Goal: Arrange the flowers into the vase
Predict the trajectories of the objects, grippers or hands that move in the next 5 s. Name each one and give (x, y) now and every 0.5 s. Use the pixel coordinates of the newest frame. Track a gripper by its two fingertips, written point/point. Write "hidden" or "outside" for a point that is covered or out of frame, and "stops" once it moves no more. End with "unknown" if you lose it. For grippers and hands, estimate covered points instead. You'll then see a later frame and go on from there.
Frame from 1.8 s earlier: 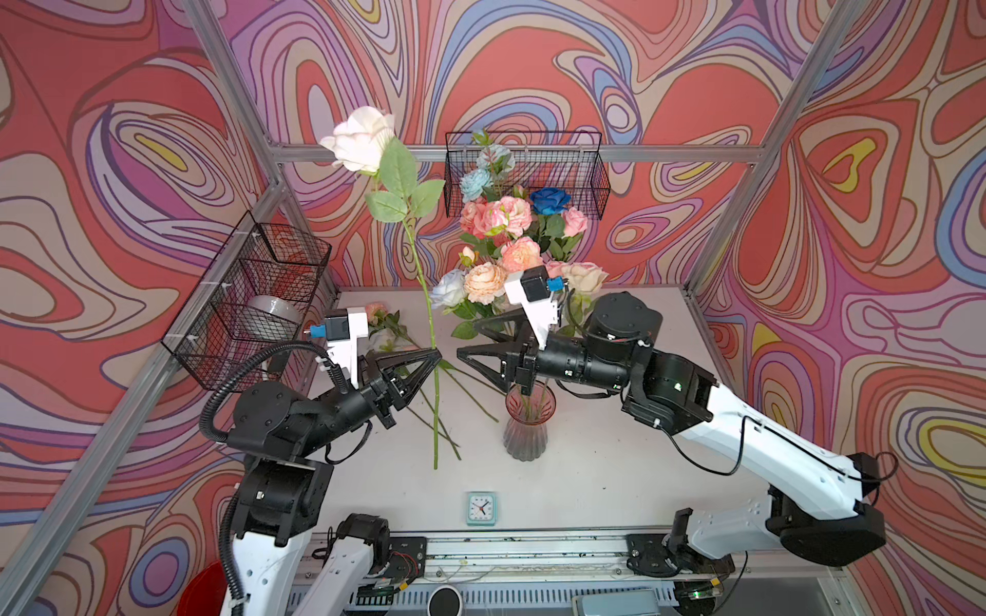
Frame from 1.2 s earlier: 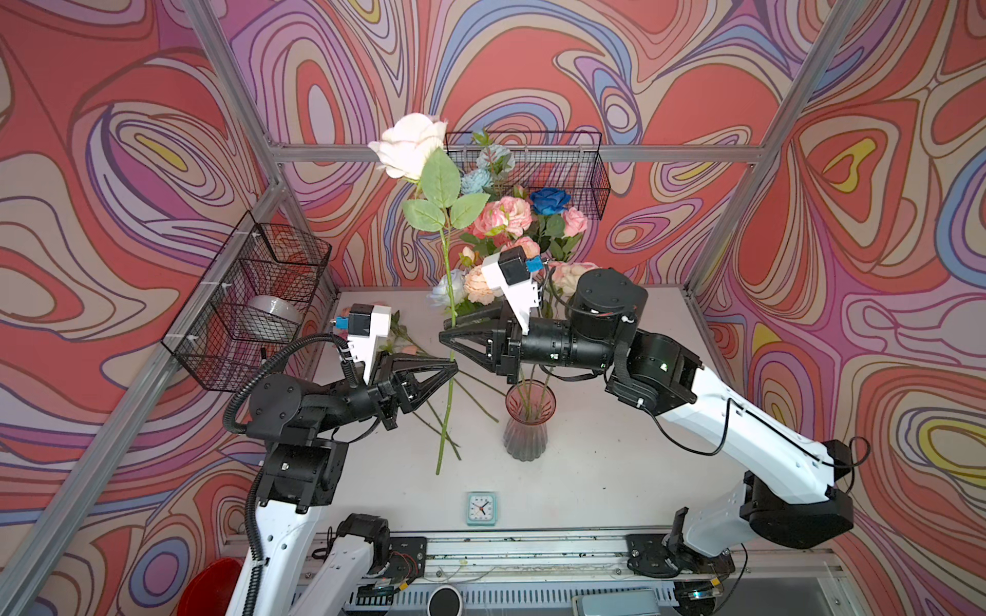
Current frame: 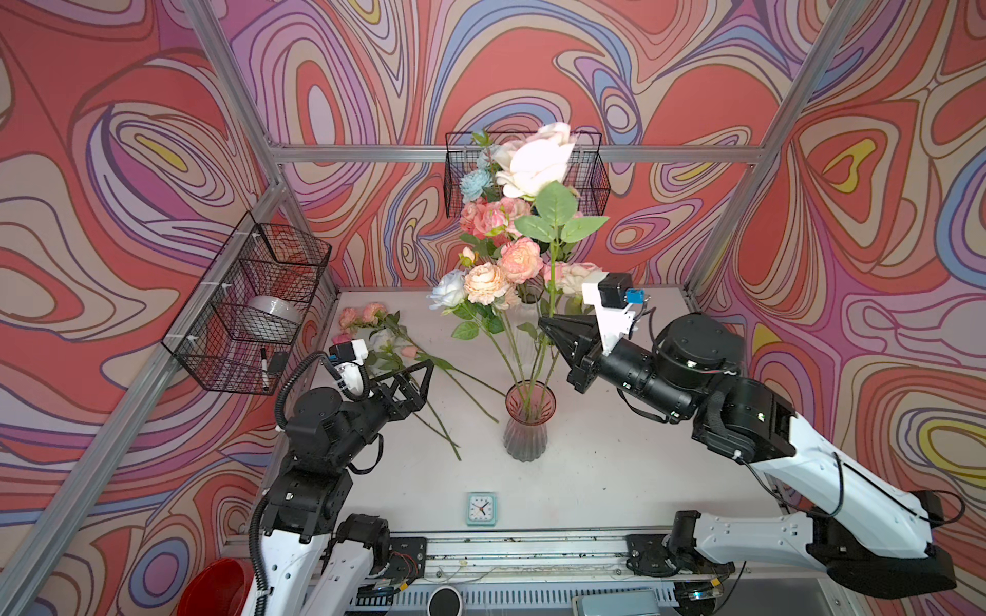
pale pink rose: (549, 253) (493, 308) (482, 348) (474, 355) (466, 363) (459, 370) stops
bluish white rose: (410, 380) (410, 380) (410, 380) (410, 380) (410, 380) (410, 380) (410, 380) (410, 378) (395, 358) (345, 325) (315, 307)
robot's left gripper: (402, 371)/(431, 363) (406, 384)/(434, 371) (407, 386)/(435, 372) (402, 392)/(429, 373) (391, 406)/(405, 391) (402, 397)/(415, 382) (410, 387)/(419, 379) (416, 382)/(418, 381) (407, 357)/(408, 356) (369, 324)/(370, 323) (339, 332)/(341, 332)
robot's right gripper: (541, 320)/(541, 320) (511, 360)/(511, 360) (509, 374)/(524, 363) (520, 375)/(537, 360) (542, 376)/(557, 362) (553, 381)/(568, 368) (558, 382)/(573, 369) (561, 381)/(577, 369) (566, 381)/(582, 368) (567, 380)/(584, 366) (537, 378)/(553, 358)

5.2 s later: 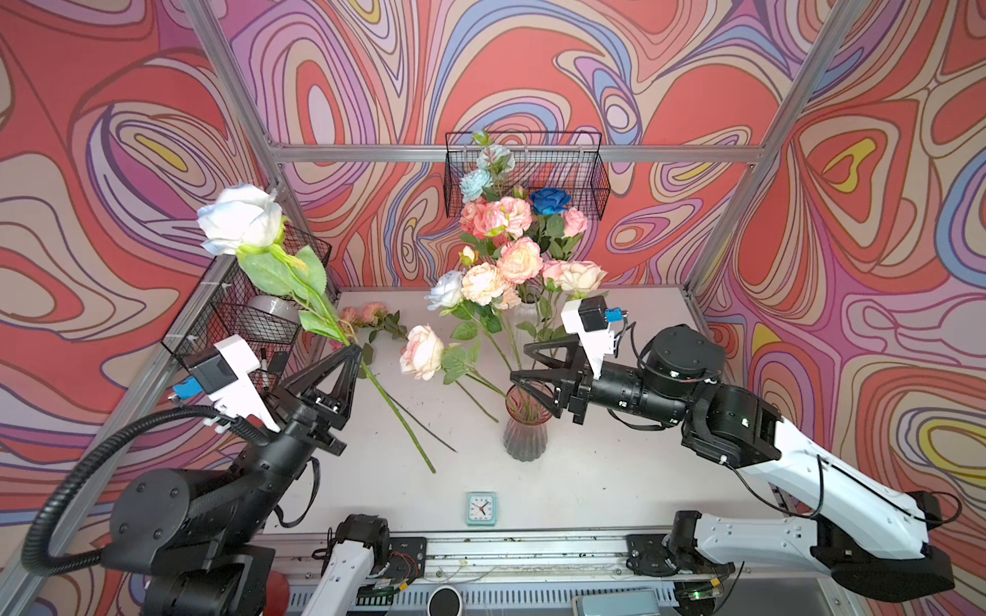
bluish white rose: (311, 305) (369, 298) (395, 295) (427, 293) (547, 267) (530, 309) (534, 339) stops
robot's left gripper: (358, 344)/(360, 345) (407, 355)/(407, 357) (422, 343)/(422, 344) (419, 322)/(424, 357) (358, 348)/(385, 360) (363, 372)/(394, 365) (366, 390)/(394, 370) (379, 405)/(404, 380) (372, 404)/(390, 383) (368, 383)/(385, 367) (365, 382)/(378, 371)
robot's right gripper: (511, 375)/(524, 351) (436, 396)/(434, 366) (426, 400)/(423, 384) (437, 389)/(437, 388) (527, 342)/(528, 342) (520, 356)/(520, 356) (523, 376)/(543, 363) (545, 381)/(564, 367) (567, 384)/(584, 370) (580, 389)/(596, 376) (585, 391)/(601, 377)

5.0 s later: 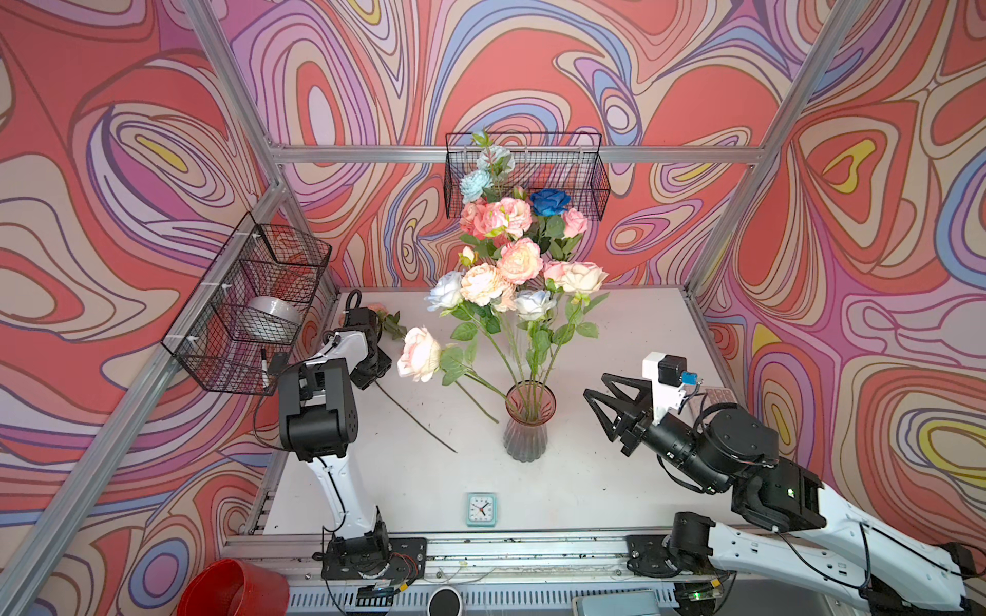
hot pink rose: (385, 387) (385, 387) (390, 393) (396, 394) (400, 385) (401, 367) (403, 350) (410, 346) (423, 336) (535, 272) (524, 288)
robot's left gripper: (365, 382)/(378, 371) (370, 379)/(375, 375) (375, 383)/(376, 382) (387, 382)/(388, 381) (370, 373)/(371, 372) (362, 363)/(364, 363) (414, 340)/(415, 340) (420, 335)/(420, 336) (417, 324)/(424, 341) (363, 342)/(390, 349) (349, 373)/(380, 360)
robot's right gripper: (585, 391)/(601, 377) (593, 390)/(610, 377) (593, 390)/(610, 377) (591, 389)/(607, 377) (581, 386)/(598, 373) (556, 379)/(572, 363) (457, 400)/(462, 372) (432, 393)/(433, 382) (436, 385)/(436, 385) (531, 338)/(531, 338) (524, 326)/(524, 325)

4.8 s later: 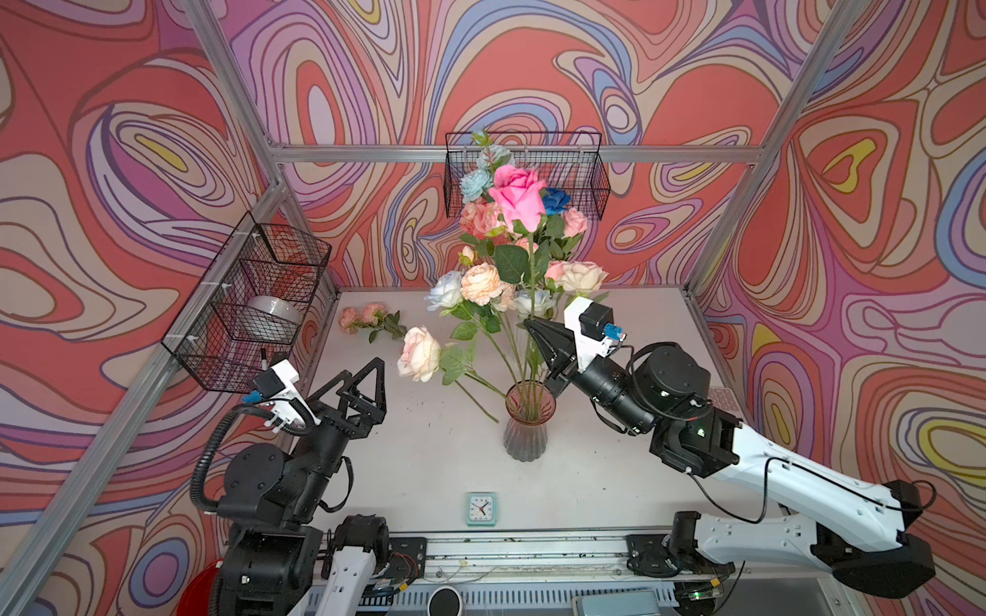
hot pink rose: (525, 277) (523, 309) (525, 335) stops
peach peony stem with two blooms and a bud: (407, 346) (407, 346) (407, 346) (407, 346) (407, 346) (407, 347) (407, 349) (403, 342) (393, 324) (381, 325) (312, 290)
robot's left gripper: (349, 371)/(380, 359) (357, 379)/(387, 363) (368, 383)/(396, 362) (390, 394)/(412, 372) (419, 375)/(429, 364) (441, 367)/(451, 358) (444, 375)/(450, 369) (446, 370)/(447, 369) (432, 350)/(433, 349) (413, 367)/(415, 366) (372, 376)/(374, 376)
robot's right gripper: (527, 320)/(527, 320) (528, 347)/(528, 347) (531, 367)/(551, 356) (559, 372)/(577, 361) (577, 379)/(593, 369) (585, 382)/(601, 372) (586, 382)/(602, 373) (586, 383)/(603, 374) (590, 382)/(607, 373) (589, 381)/(606, 372) (580, 373)/(596, 363)

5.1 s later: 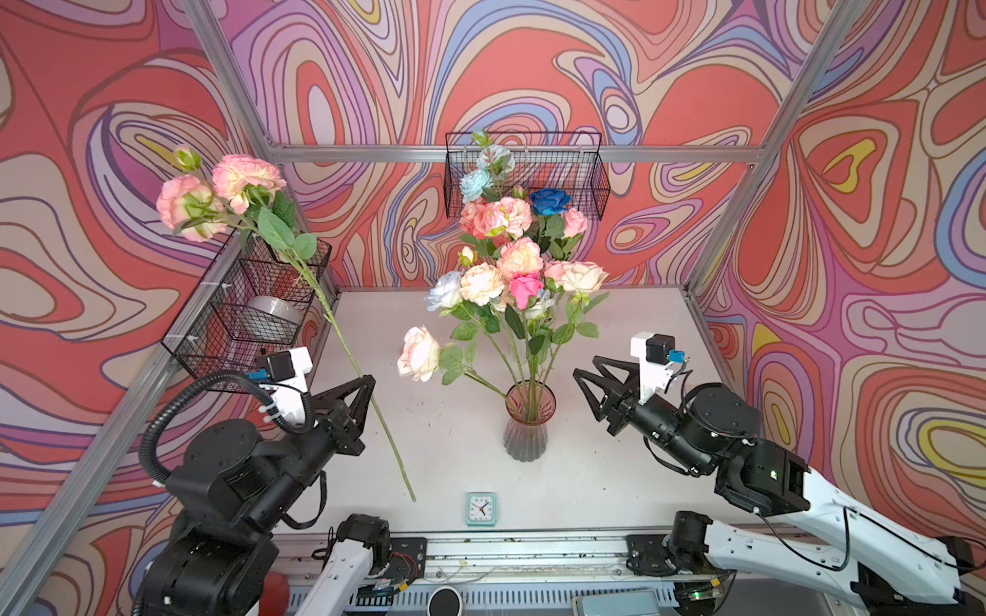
peach peony stem with two blooms and a bud: (296, 280) (363, 245) (424, 219) (470, 220) (544, 201) (583, 197) (553, 244) (552, 291) (589, 305) (608, 311) (610, 312)
robot's left gripper: (372, 377)/(374, 377) (421, 377)/(422, 379) (448, 385)/(448, 387) (453, 380)/(454, 392) (422, 350)/(440, 389) (355, 371)/(391, 377) (362, 377)/(398, 378) (372, 385)/(406, 382) (377, 395)/(409, 385) (381, 403)/(412, 387) (397, 412)/(424, 392)
robot's right gripper: (574, 371)/(592, 360) (495, 351)/(511, 325) (444, 323)/(450, 286) (438, 308)/(438, 307) (515, 327)/(515, 326) (563, 304)/(563, 303) (542, 314)/(542, 314) (532, 356)/(547, 345) (546, 361)/(566, 347) (569, 386)/(585, 371) (580, 418)/(588, 412)

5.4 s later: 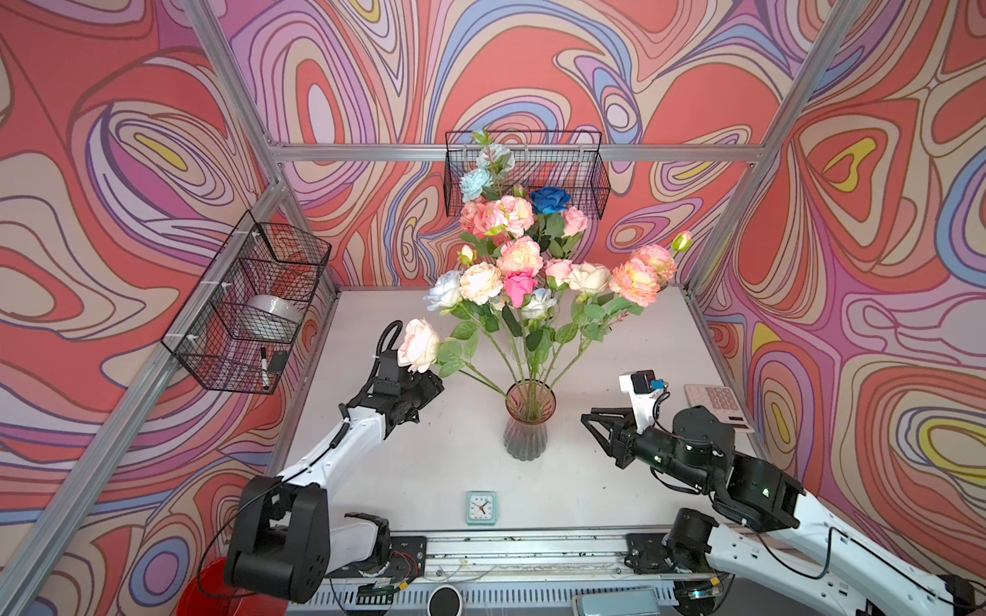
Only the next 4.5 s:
light pink tulip: (448, 370) (448, 370) (448, 370) (447, 371) (424, 387) (378, 369) (332, 351) (331, 334) (405, 313) (447, 307)
robot's left gripper: (422, 395)/(440, 379) (441, 375)/(453, 358) (447, 371)/(455, 357) (442, 369)/(443, 368) (426, 385)/(426, 385) (396, 377)/(397, 376) (344, 364)/(345, 363) (341, 343)/(342, 343) (422, 315)/(422, 315) (454, 313)/(454, 313)
robot's right gripper: (583, 418)/(591, 413) (594, 420)/(602, 416) (604, 423)/(612, 420) (614, 425)/(620, 422) (617, 422)/(624, 419) (615, 416)/(622, 412) (610, 402)/(617, 397) (587, 395)/(596, 387) (555, 398)/(564, 382) (504, 355)/(506, 335)

